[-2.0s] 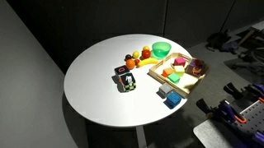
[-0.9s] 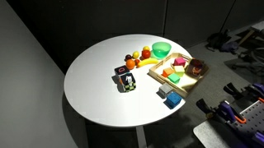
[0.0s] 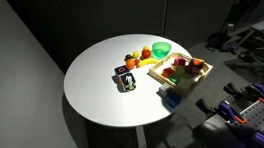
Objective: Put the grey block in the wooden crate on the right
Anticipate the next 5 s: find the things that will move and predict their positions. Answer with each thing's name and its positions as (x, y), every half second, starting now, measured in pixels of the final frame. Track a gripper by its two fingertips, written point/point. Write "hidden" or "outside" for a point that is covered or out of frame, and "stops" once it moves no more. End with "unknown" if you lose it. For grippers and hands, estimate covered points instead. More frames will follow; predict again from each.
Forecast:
gripper: (244, 22)/(231, 31) (218, 35)/(207, 43) (205, 43)/(195, 50) (204, 43)/(195, 50) (204, 44)/(194, 51) (200, 51)/(192, 59) (194, 61)/(186, 71) (185, 72)/(176, 82) (176, 75)/(167, 85) (171, 78)/(163, 87) (170, 81)/(161, 91)

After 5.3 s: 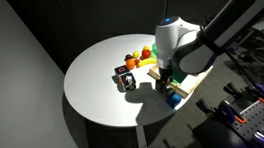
grey block: (165, 90) (165, 90) (165, 90) (165, 90) (165, 90) (165, 90) (166, 88) (167, 84) (173, 80) (180, 80) (186, 82)
gripper: (171, 82)/(162, 92) (172, 83)/(164, 93) (172, 83)/(164, 93) (172, 84)/(163, 94) (172, 85)/(164, 95) (170, 88)/(165, 94) (171, 85)/(166, 92) (172, 80)/(167, 86) (179, 76)/(174, 82) (187, 76)/(181, 82) (190, 75)/(182, 83)

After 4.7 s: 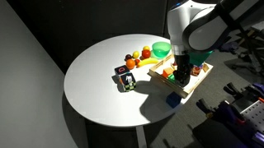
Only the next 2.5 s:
gripper: (188, 77)/(183, 83) (190, 72)/(181, 81) (186, 65)/(177, 75) (186, 57)/(176, 68) (189, 54)/(177, 63) (198, 53)/(185, 62)

